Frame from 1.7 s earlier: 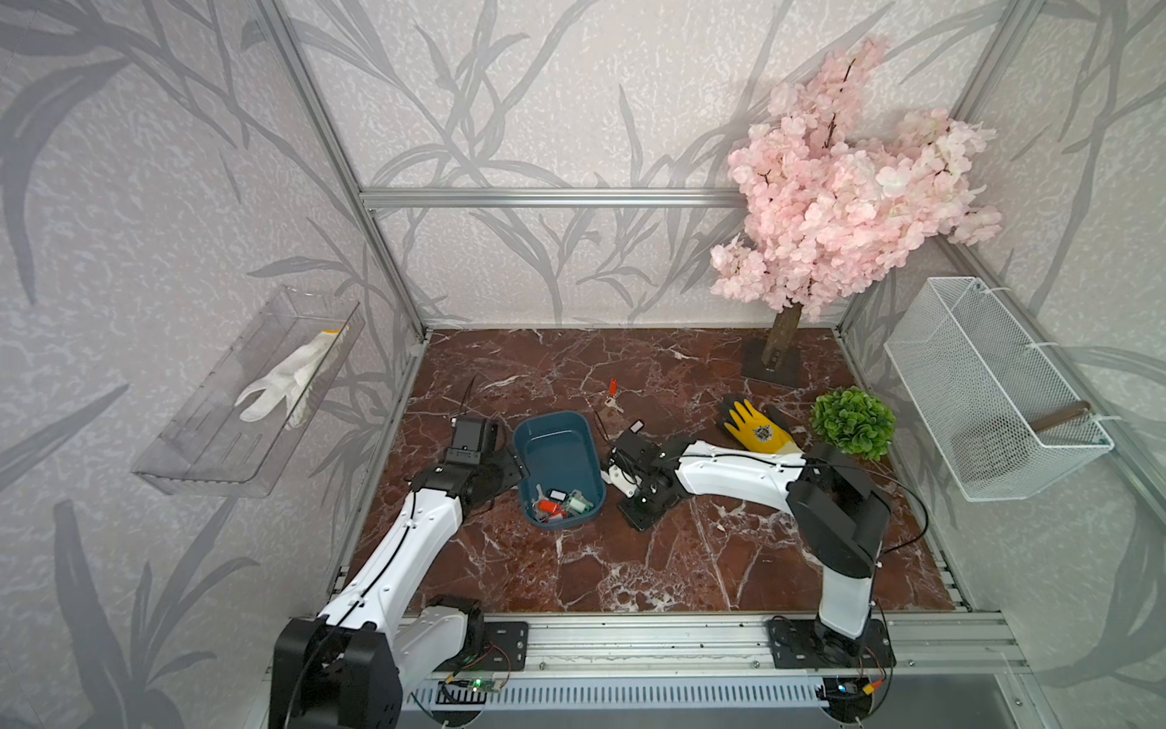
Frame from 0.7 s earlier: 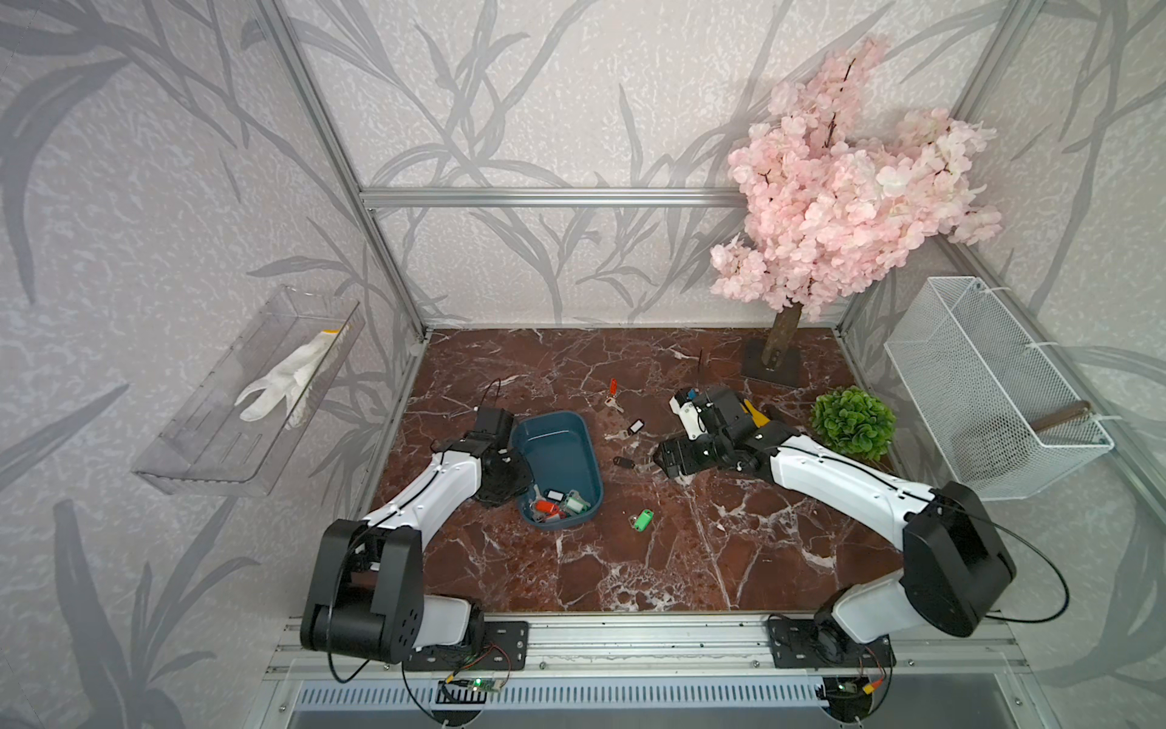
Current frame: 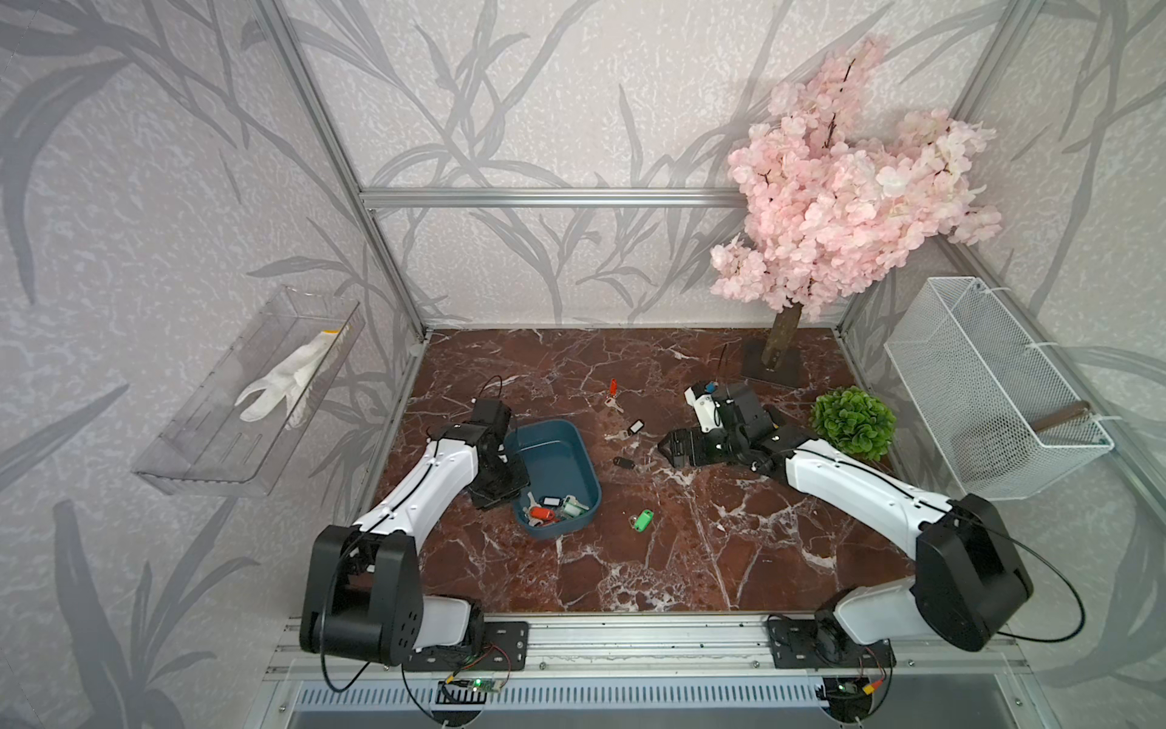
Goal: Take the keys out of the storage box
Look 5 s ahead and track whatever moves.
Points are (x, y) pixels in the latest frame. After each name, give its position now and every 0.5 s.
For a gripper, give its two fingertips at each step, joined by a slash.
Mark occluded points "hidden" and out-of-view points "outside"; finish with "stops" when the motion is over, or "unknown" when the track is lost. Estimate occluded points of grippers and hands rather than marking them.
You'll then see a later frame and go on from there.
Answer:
key with pale green tag: (570, 505) (576, 502) (570, 485) (563, 470) hidden hidden hidden hidden hidden hidden hidden
key with black tag: (550, 499) (560, 490) (561, 470) (559, 456) (559, 456) hidden hidden hidden hidden hidden (559, 456)
key with pink tag: (545, 518) (547, 513) (542, 494) (536, 477) stops
key with red tag: (539, 514) (541, 498) (542, 476) (543, 461) (543, 461) (543, 461) hidden hidden hidden hidden (543, 461)
robot's left gripper: (517, 499)/(519, 498) (525, 507)/(527, 506) (525, 508)/(526, 507) (513, 508)/(530, 500) (495, 506)/(523, 487) (485, 504)/(517, 479) stops
robot's right gripper: (658, 447)/(694, 443) (662, 448)/(696, 447) (652, 448)/(686, 444) (595, 461)/(622, 439) (553, 471)/(571, 451) (547, 472)/(564, 458) (539, 470)/(553, 458) (544, 474)/(554, 465) (545, 471)/(553, 464) (550, 468)/(551, 467) (564, 456)/(565, 456)

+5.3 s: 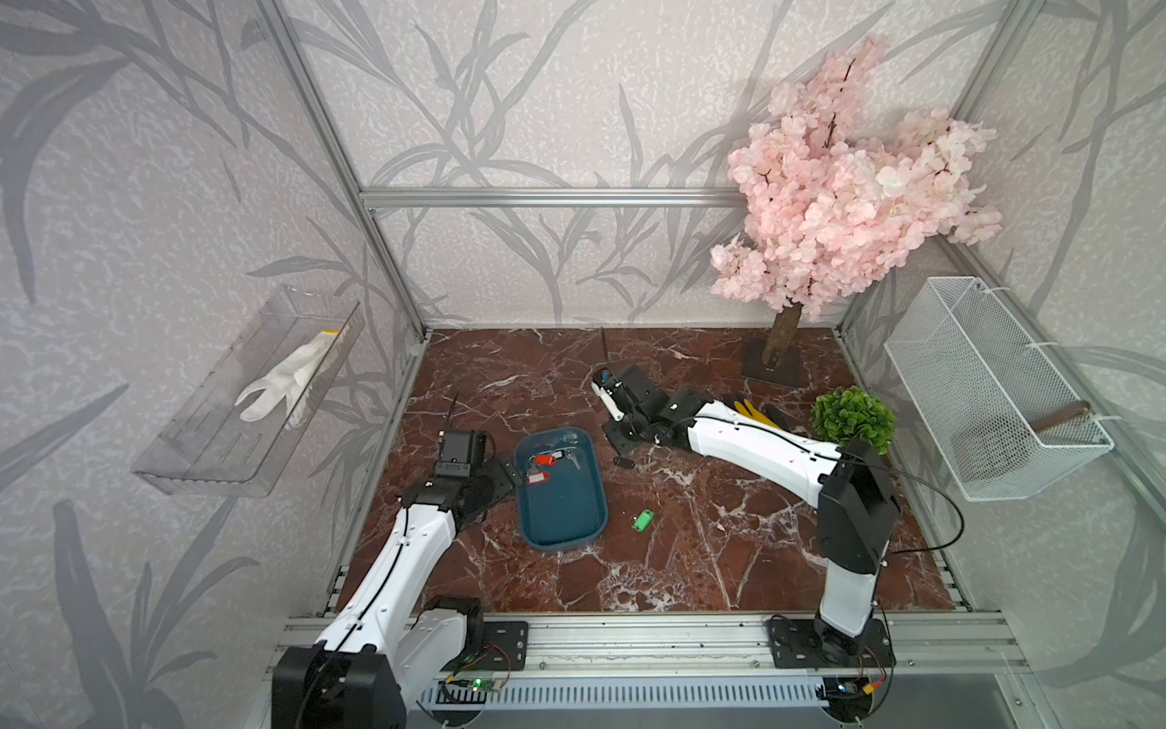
robot's left gripper: (480, 500)/(513, 474) (483, 500)/(516, 475) (490, 493)/(522, 470) (497, 483)/(523, 465) (521, 473)/(548, 460) (535, 461)/(556, 455) (546, 459)/(567, 454) (555, 453)/(575, 445) (559, 456)/(574, 450) stops
robot's right gripper: (613, 427)/(614, 427) (657, 415)/(658, 414) (659, 388)/(661, 387) (655, 384)/(671, 377) (680, 379)/(707, 374) (709, 396)/(743, 396) stops

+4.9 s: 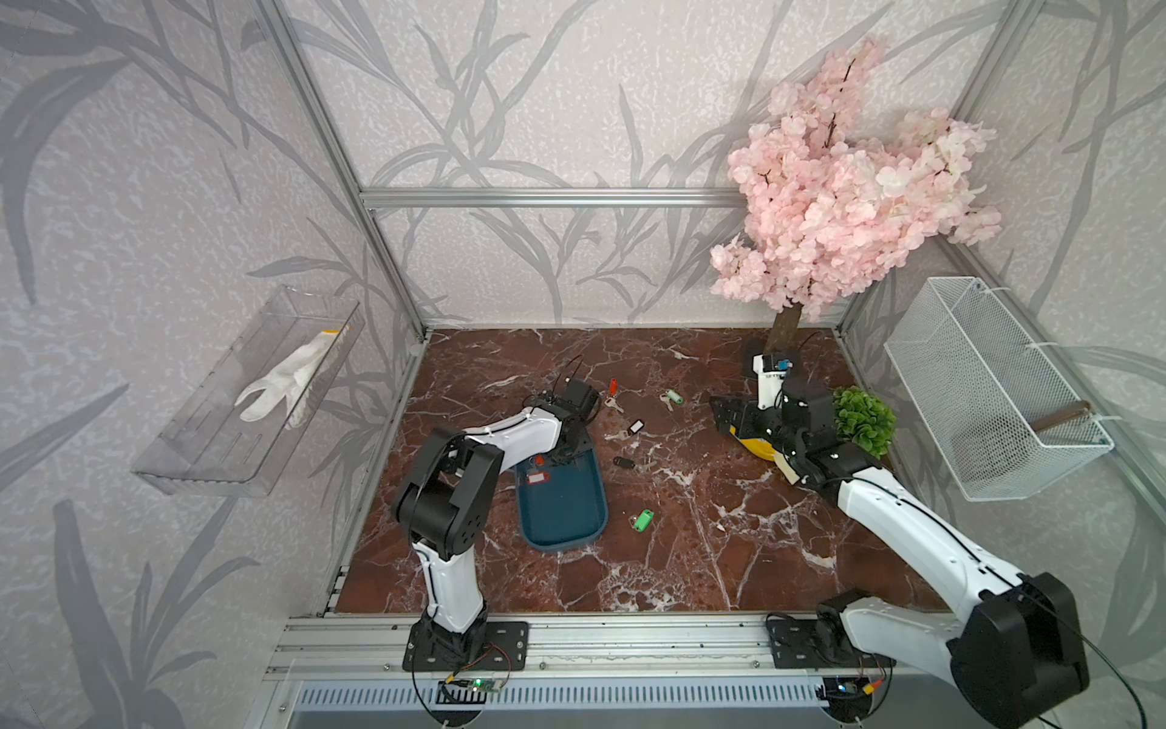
robot's left gripper: (564, 453)/(571, 450) (566, 449)/(566, 449) (546, 436)/(546, 436) (599, 413)/(599, 413) (655, 425)/(655, 425) (682, 431)/(682, 431) (683, 430)/(683, 430) (676, 435)/(676, 435) (676, 432)/(676, 432) (664, 426)/(680, 429) (616, 403)/(651, 404)
robot's right gripper: (711, 399)/(749, 398) (712, 398)/(751, 398) (727, 396)/(768, 398) (739, 398)/(781, 401) (756, 405)/(802, 413) stops

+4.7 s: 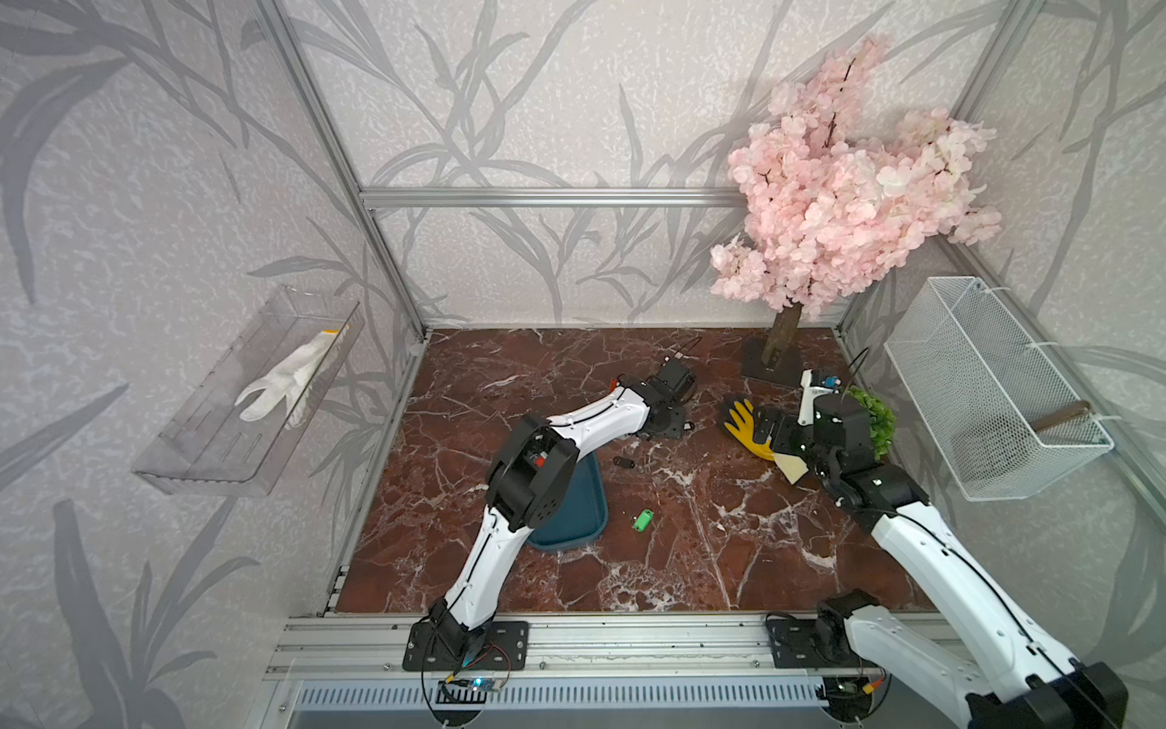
robot's left gripper: (650, 423)/(676, 427) (571, 410)/(608, 407) (519, 433)/(552, 428) (531, 454)/(550, 453) (529, 461)/(545, 461) (528, 466)/(541, 465) (529, 477)/(542, 476) (540, 476)/(551, 476) (534, 473)/(546, 472) stops

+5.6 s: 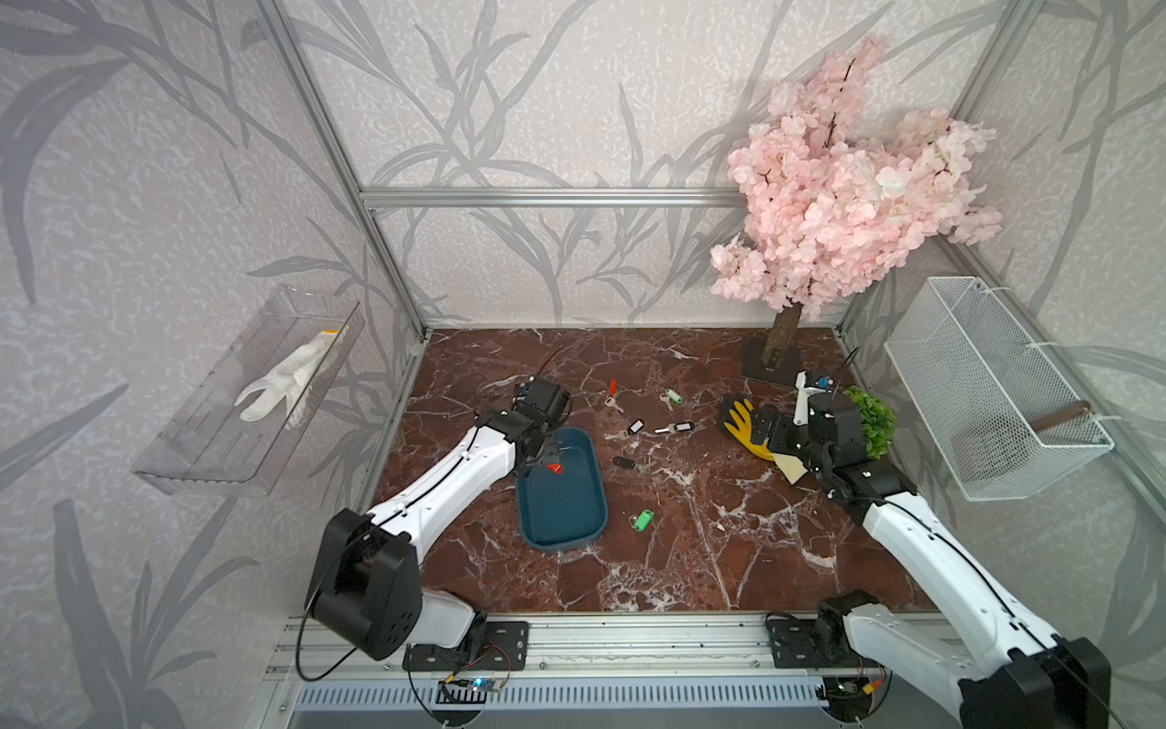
robot's left gripper: (532, 453)/(532, 453) (612, 432)/(612, 432) (673, 452)/(673, 452) (682, 465)/(682, 465) (689, 467)/(692, 468) (658, 437)/(686, 444) (552, 417)/(594, 411) (476, 450)/(518, 428) (478, 475)/(509, 443) (522, 466)/(542, 444) (522, 453)/(544, 430)
robot's right gripper: (752, 413)/(796, 422) (753, 411)/(797, 421) (758, 409)/(802, 420) (758, 409)/(802, 420) (758, 410)/(802, 421) (756, 410)/(800, 421) (741, 414)/(782, 420) (712, 414)/(752, 413) (657, 424)/(694, 408) (632, 441)/(666, 421) (586, 455)/(609, 431)

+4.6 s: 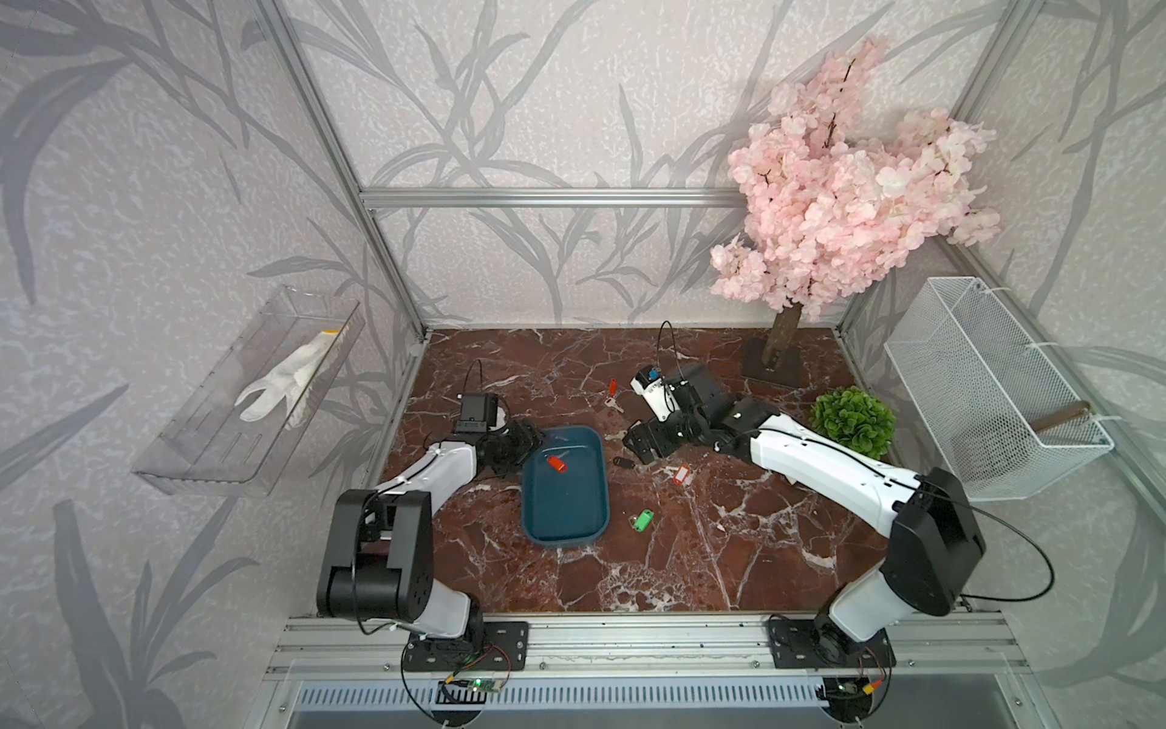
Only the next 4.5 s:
robot's left gripper: (529, 459)/(548, 438) (512, 456)/(534, 431) (467, 485)/(494, 451) (460, 498)/(489, 461) (460, 499)/(489, 461) (460, 500)/(489, 462) (459, 499)/(488, 461) (467, 490)/(495, 454) (468, 482)/(495, 447) (465, 479)/(493, 444)
robot's right gripper: (622, 442)/(656, 420) (580, 459)/(602, 434) (566, 466)/(577, 442) (551, 464)/(559, 442) (544, 462)/(551, 443) (546, 458)/(548, 453) (548, 466)/(548, 466) (582, 440)/(582, 440) (669, 487)/(669, 487) (681, 518)/(681, 518)

